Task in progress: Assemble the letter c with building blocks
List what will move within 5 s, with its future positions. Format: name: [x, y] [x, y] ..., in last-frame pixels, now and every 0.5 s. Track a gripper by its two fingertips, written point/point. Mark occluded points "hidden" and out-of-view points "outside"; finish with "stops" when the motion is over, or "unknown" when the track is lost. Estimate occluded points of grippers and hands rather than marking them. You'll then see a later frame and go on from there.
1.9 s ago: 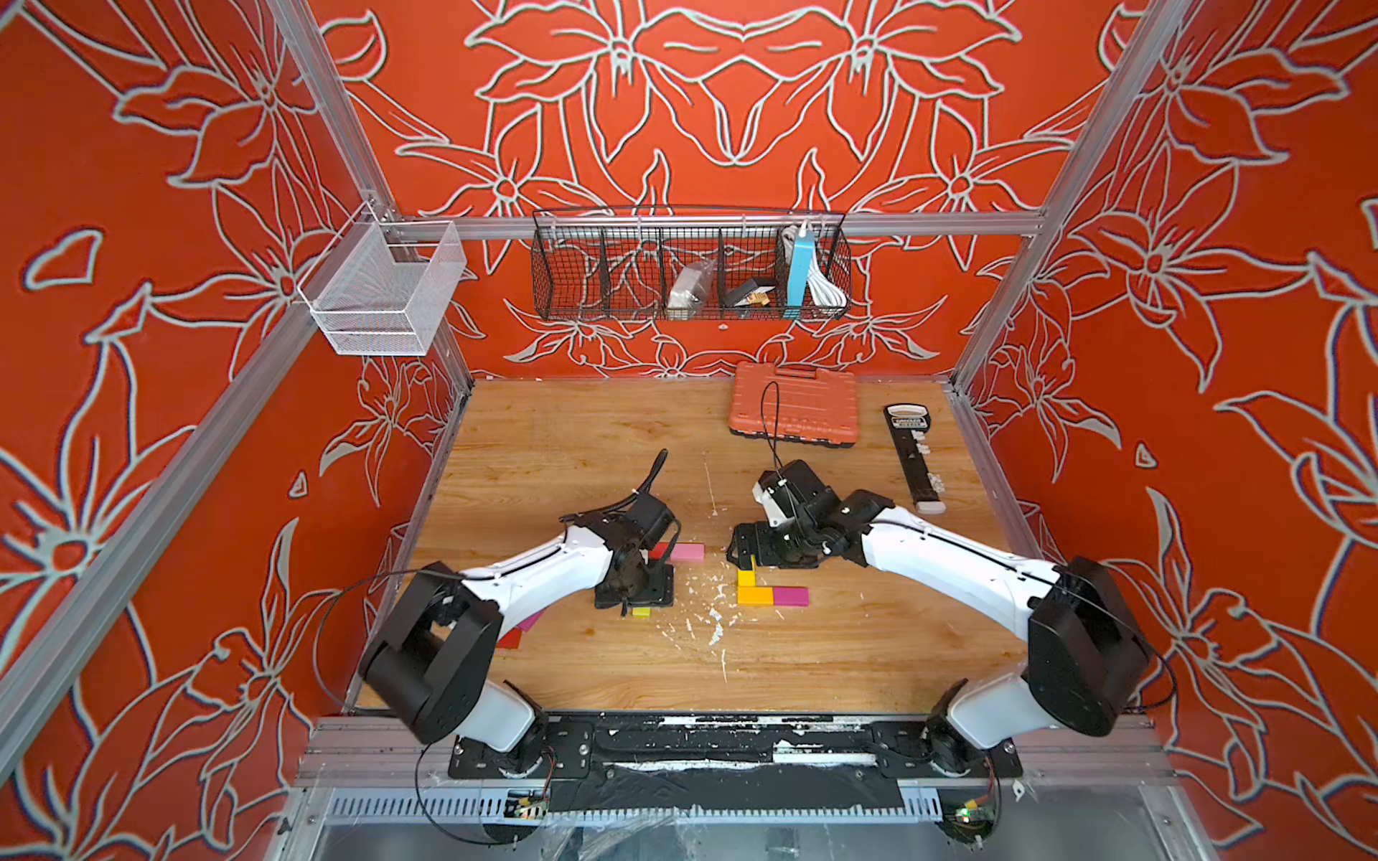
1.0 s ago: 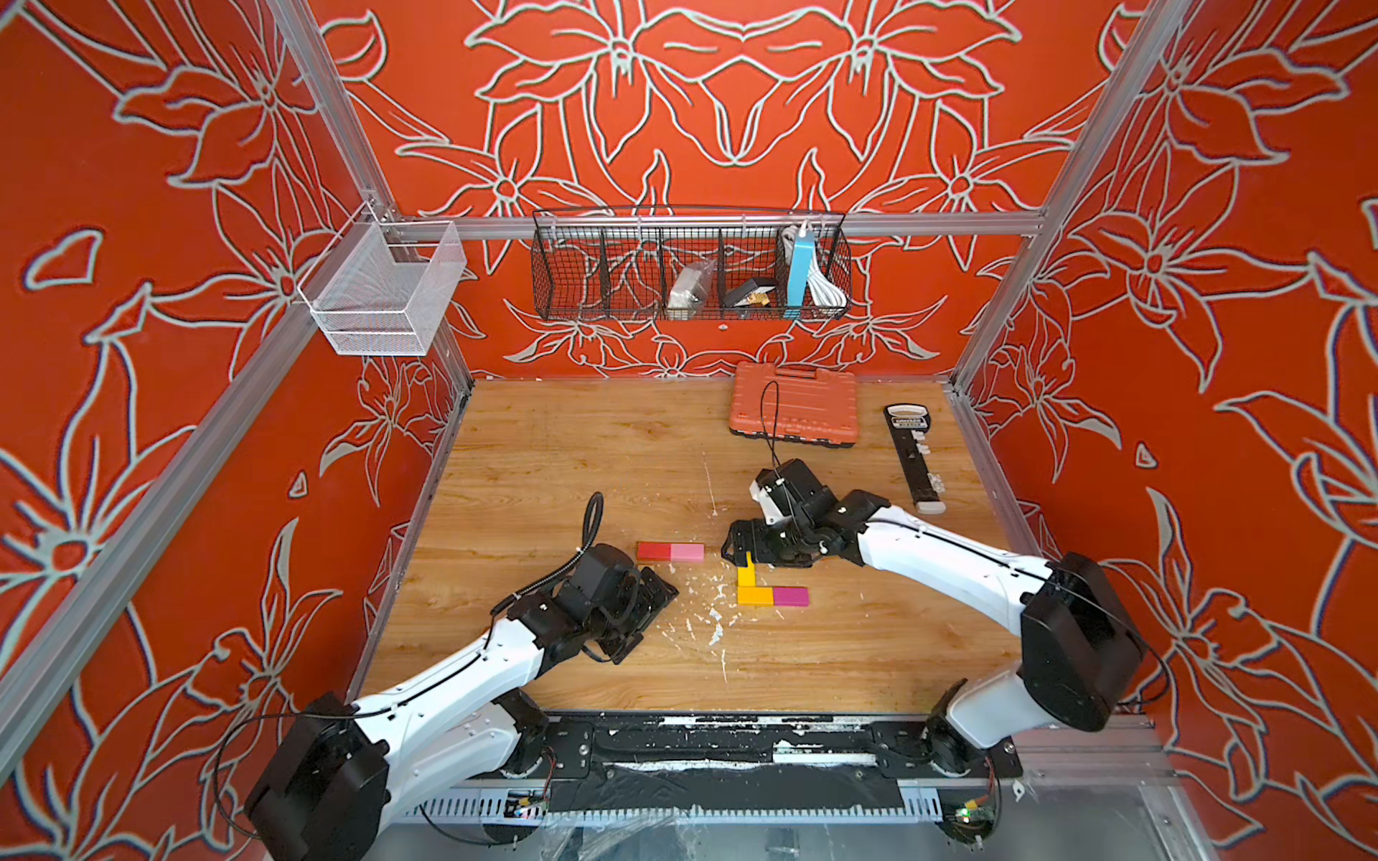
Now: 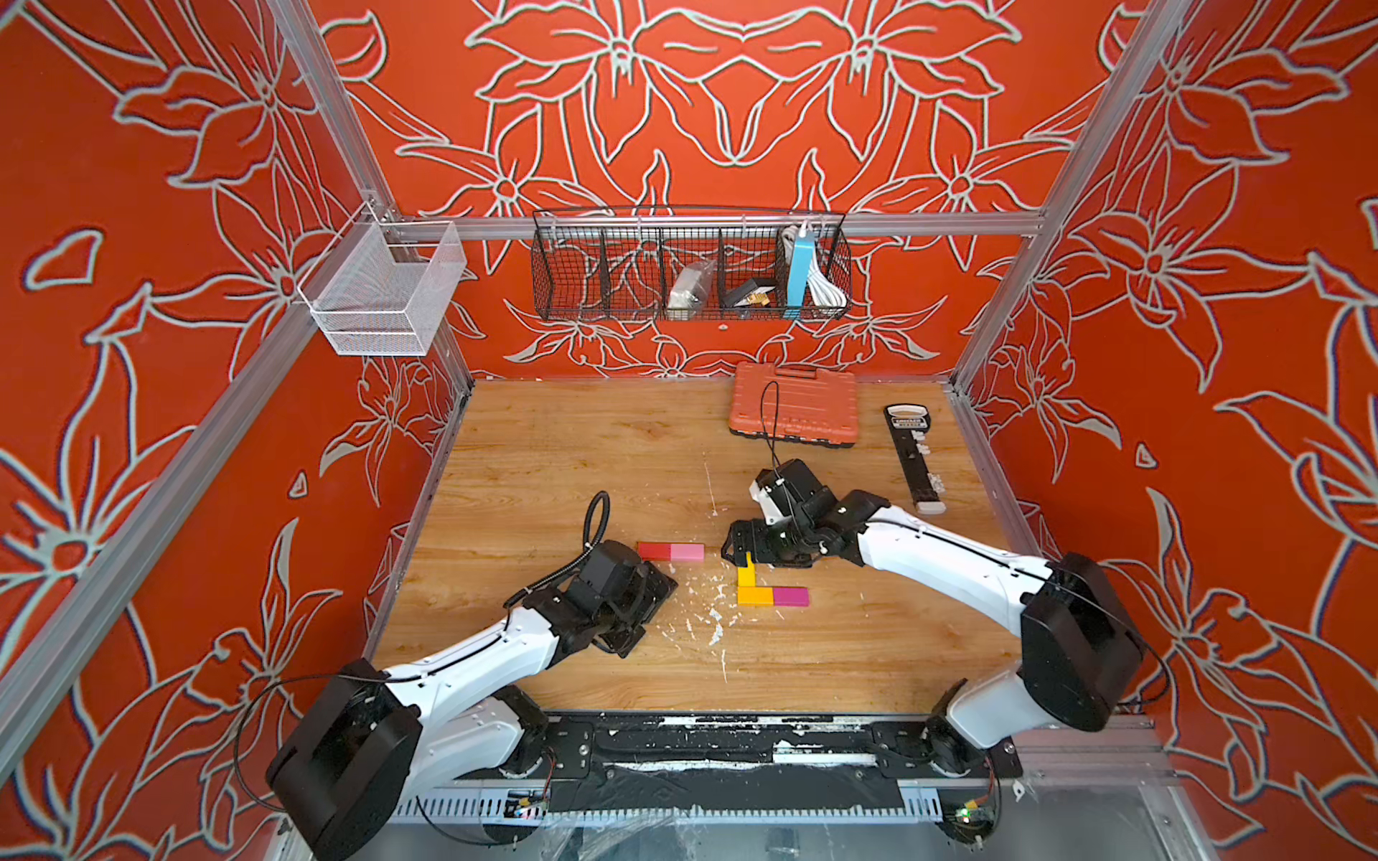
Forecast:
robot's left gripper: [644, 628]/[675, 585] [645, 623]/[674, 579] [645, 620]/[675, 577] [645, 618]/[675, 575] [645, 616]/[673, 573] [645, 615]/[675, 572] [645, 614]/[673, 571] [645, 614]/[674, 571] [635, 592]/[666, 550] [568, 556]/[603, 514] [529, 613]/[569, 569]

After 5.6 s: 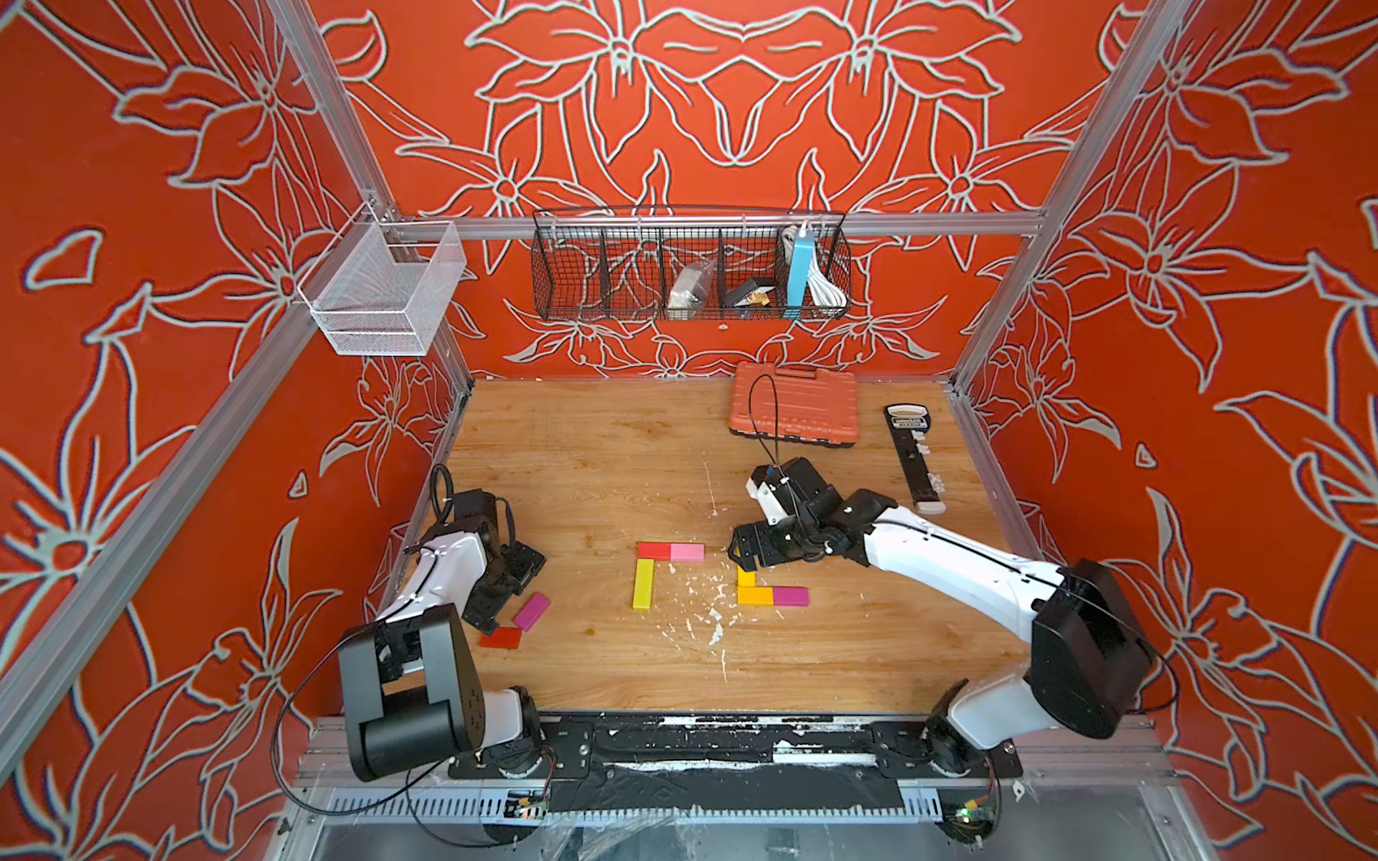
magenta block: [530, 611] [539, 607] [554, 600] [555, 598] [555, 598] [555, 598] [555, 598] hidden hidden hidden hidden
robot's left gripper: [498, 623]/[534, 576] [528, 622]/[557, 572] [551, 614]/[584, 567] [542, 620]/[570, 568] [545, 622]/[569, 573] [548, 620]/[570, 578] [552, 614]/[568, 582] [573, 583]/[599, 561] [615, 612]/[649, 606] [628, 627]/[661, 626] [630, 630]/[664, 629]

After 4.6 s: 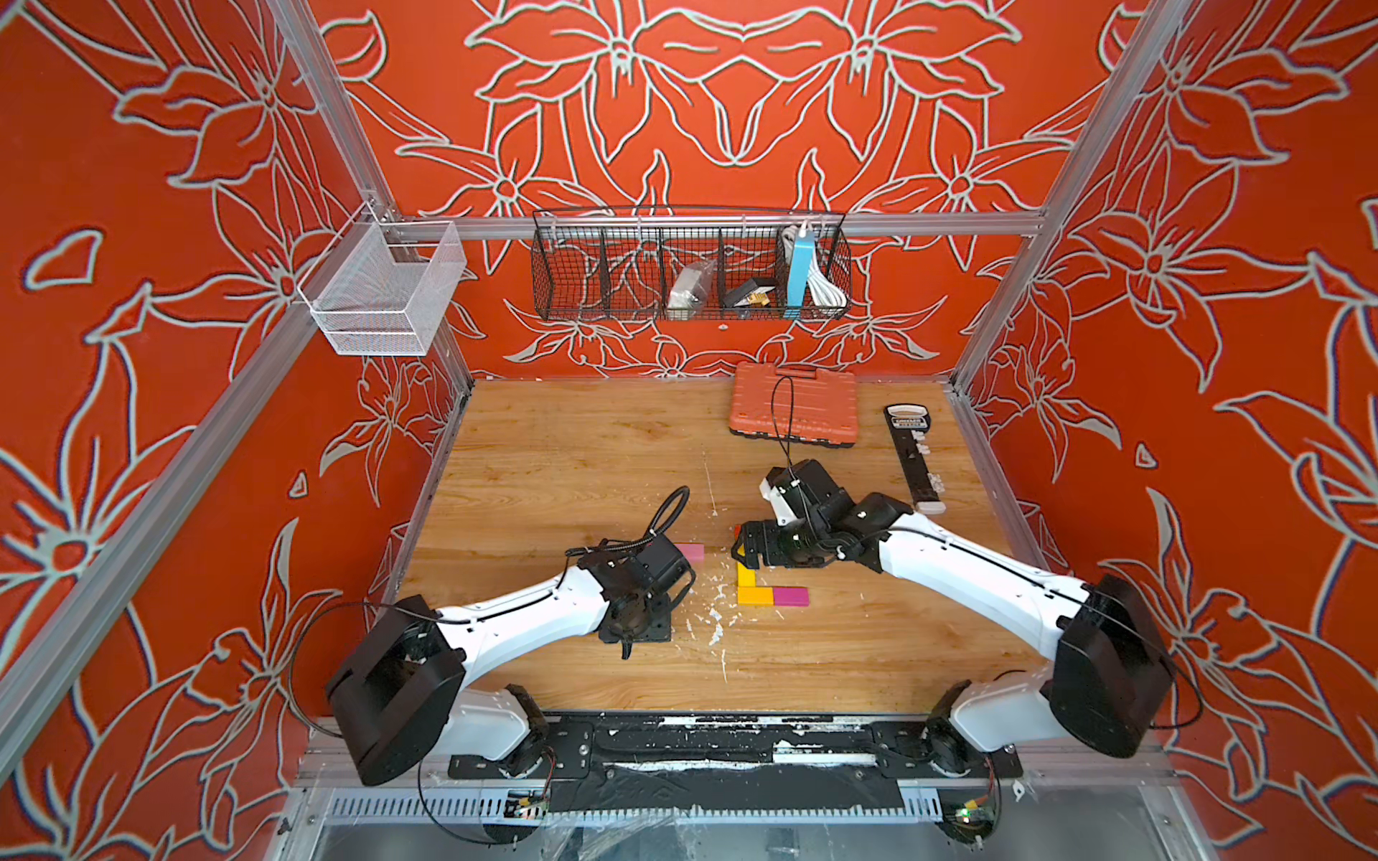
robot's right gripper: [733, 553]/[777, 553] [730, 557]/[773, 559] [732, 574]/[772, 581] stops

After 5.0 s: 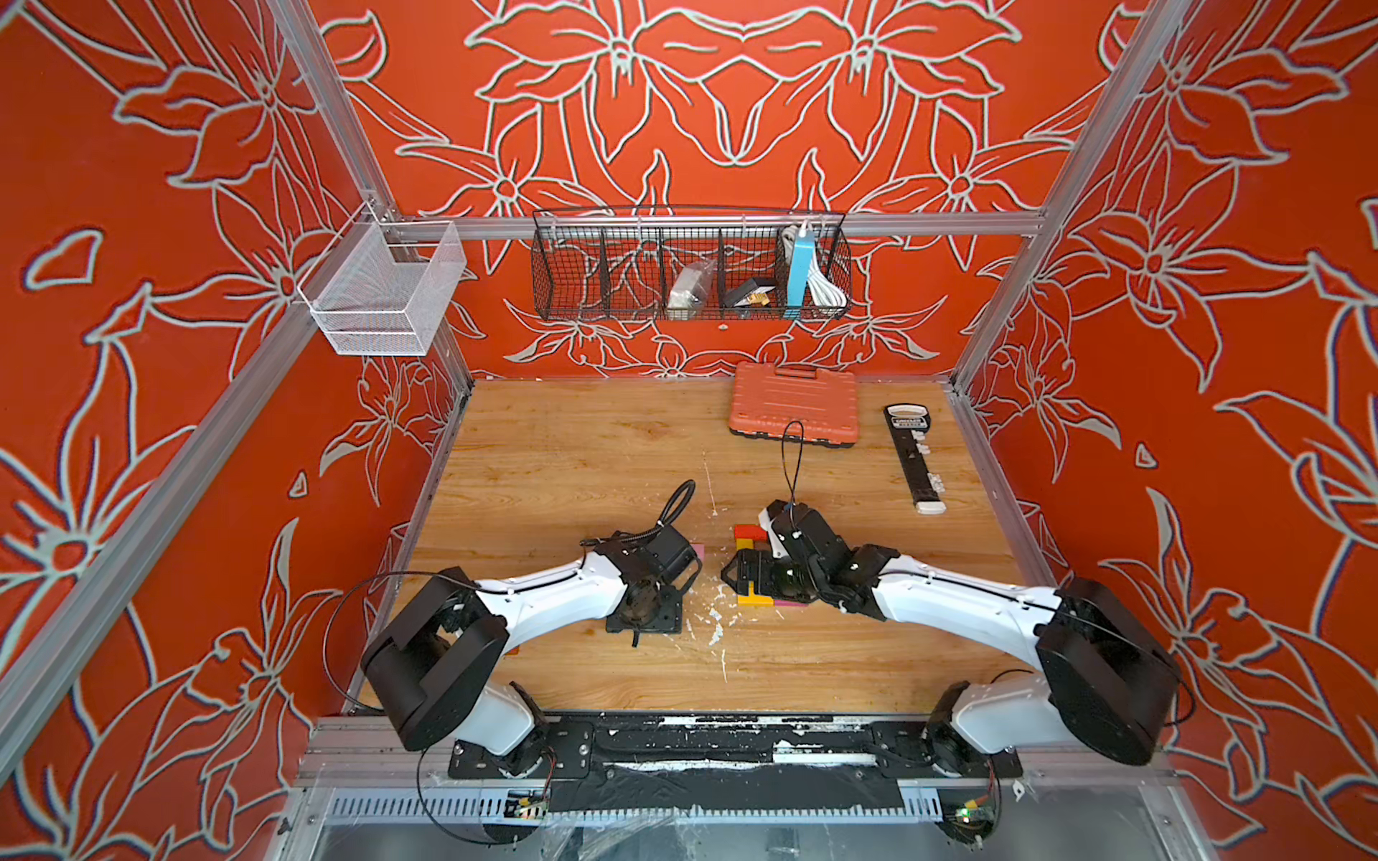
red block: [500, 644] [500, 644] hidden [500, 644] [500, 644] [500, 644] [502, 638] [510, 628] [518, 621] [526, 618] [533, 615]
robot's left gripper: [629, 621]/[671, 621] [590, 604]/[646, 590] [533, 637]/[578, 593] [509, 643]/[545, 588] [490, 664]/[517, 605] [494, 676]/[515, 619] [486, 653]/[511, 601] [511, 603]/[541, 559] [507, 592]/[547, 551] [502, 628]/[541, 585] [524, 631]/[559, 585]
robot's right gripper: [722, 576]/[762, 582] [720, 575]/[760, 577] [699, 567]/[738, 563] [699, 576]/[738, 570] [684, 588]/[726, 579] [682, 592]/[725, 581] [688, 596]/[731, 584] [691, 588]/[733, 577] [685, 581]/[726, 570] [685, 579]/[724, 569] [699, 576]/[737, 567]

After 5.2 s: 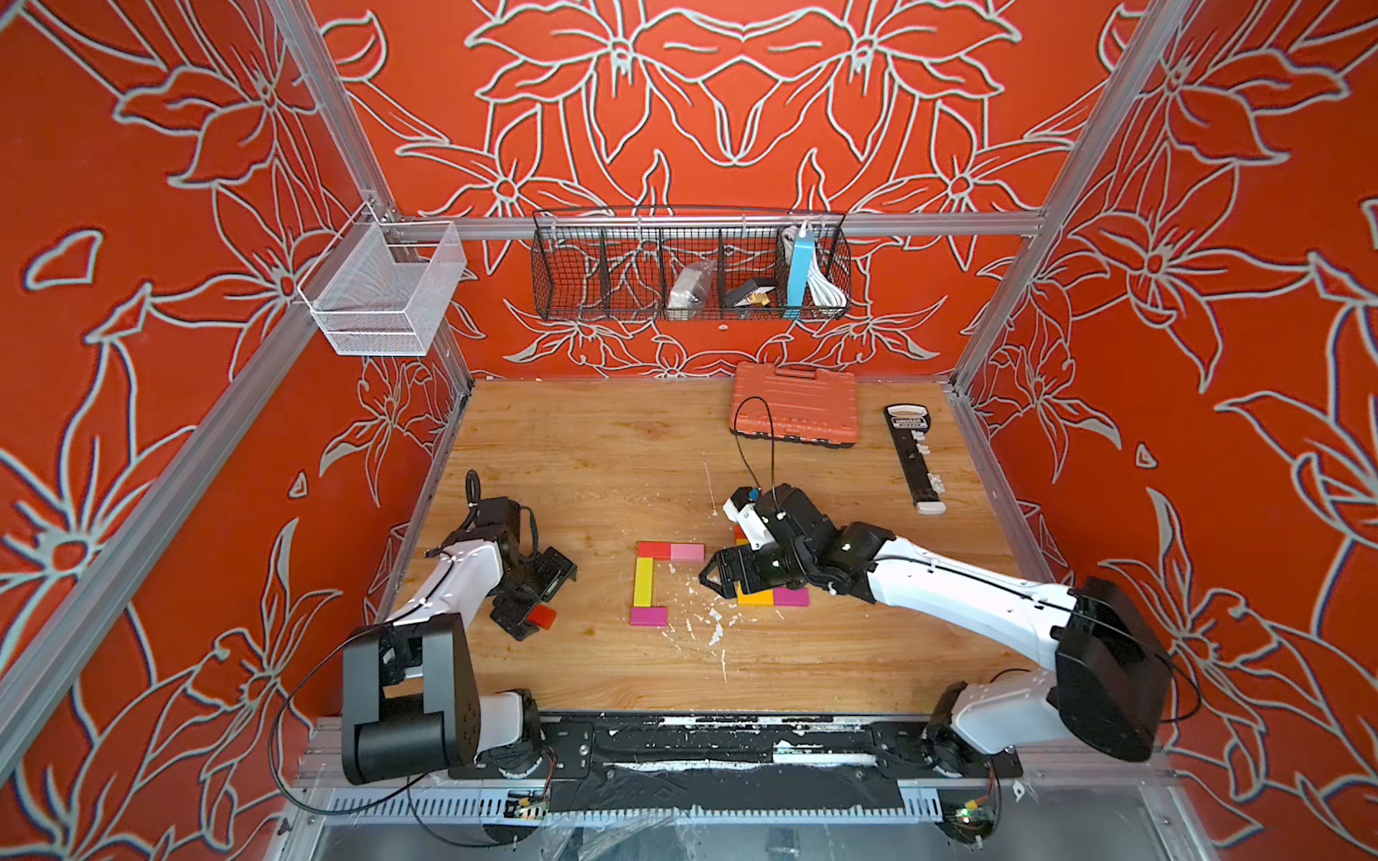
robot's left gripper: [539, 626]/[573, 580] [523, 626]/[559, 577] [519, 644]/[549, 597] [525, 646]/[550, 601] [528, 640]/[551, 601] [529, 638]/[548, 604] [533, 624]/[542, 610] [595, 544]/[610, 538] [670, 578]/[683, 586] [693, 607]/[704, 617] [682, 607]/[708, 630]
robot's right gripper: [700, 579]/[739, 570] [703, 577]/[742, 569] [706, 574]/[747, 568] [707, 574]/[748, 569] [713, 566]/[754, 563] [717, 566]/[758, 563] [718, 565]/[758, 563] [733, 565]/[774, 564] [780, 593]/[824, 595] [788, 601]/[834, 602] [789, 601]/[834, 601]

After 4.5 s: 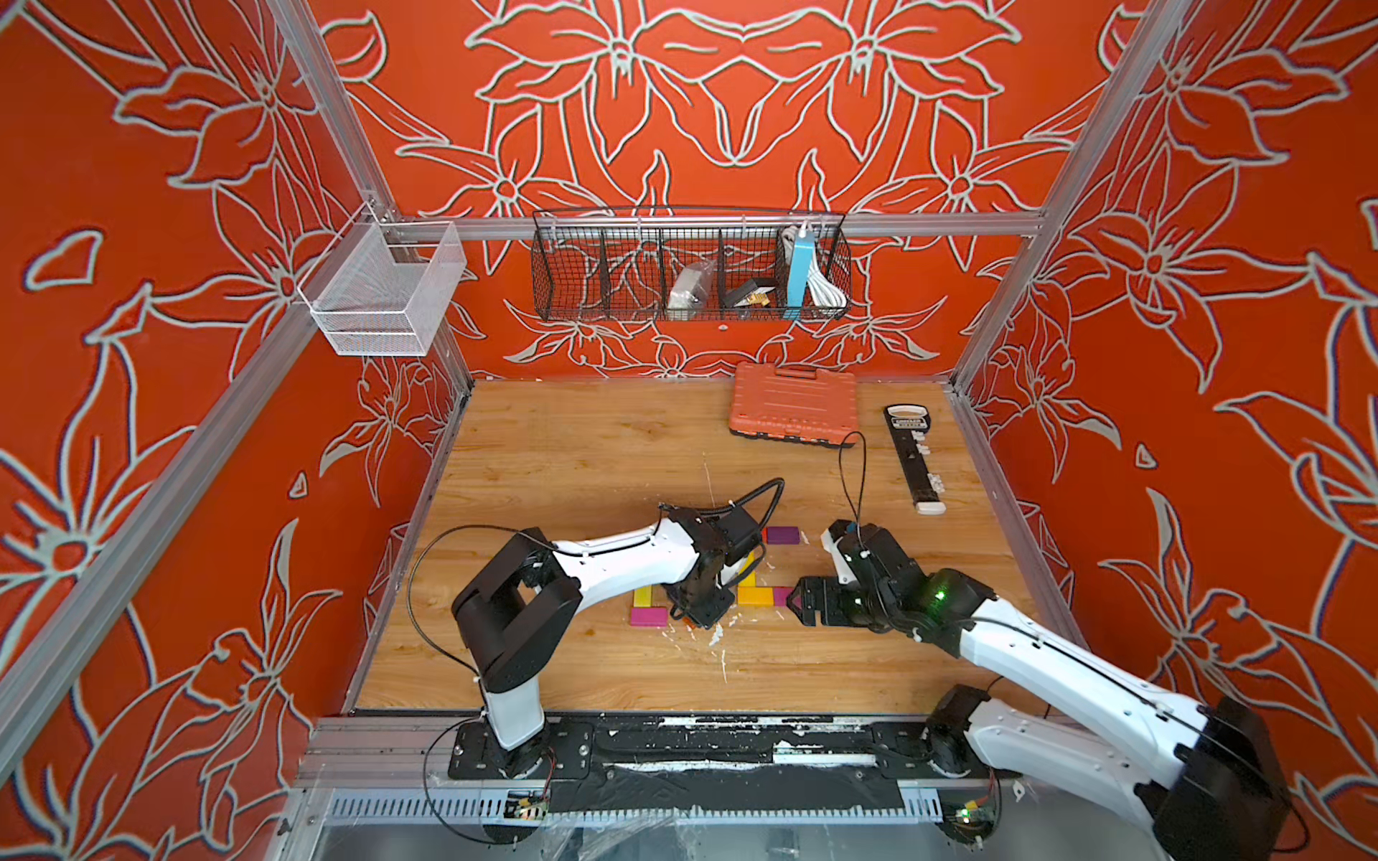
robot's left gripper: [693, 607]/[704, 617] [682, 607]/[708, 630] [663, 556]/[705, 571] [592, 538]/[639, 520] [579, 543]/[616, 512] [578, 546]/[614, 513] [580, 548]/[616, 514] [582, 551]/[616, 517] stops
robot's right gripper: [788, 601]/[834, 602] [789, 601]/[834, 601] [766, 589]/[808, 578] [700, 609]/[728, 571] [692, 626]/[714, 585] [693, 629]/[717, 590] [692, 629]/[711, 597] [693, 627]/[715, 602] [684, 616]/[716, 604] stops

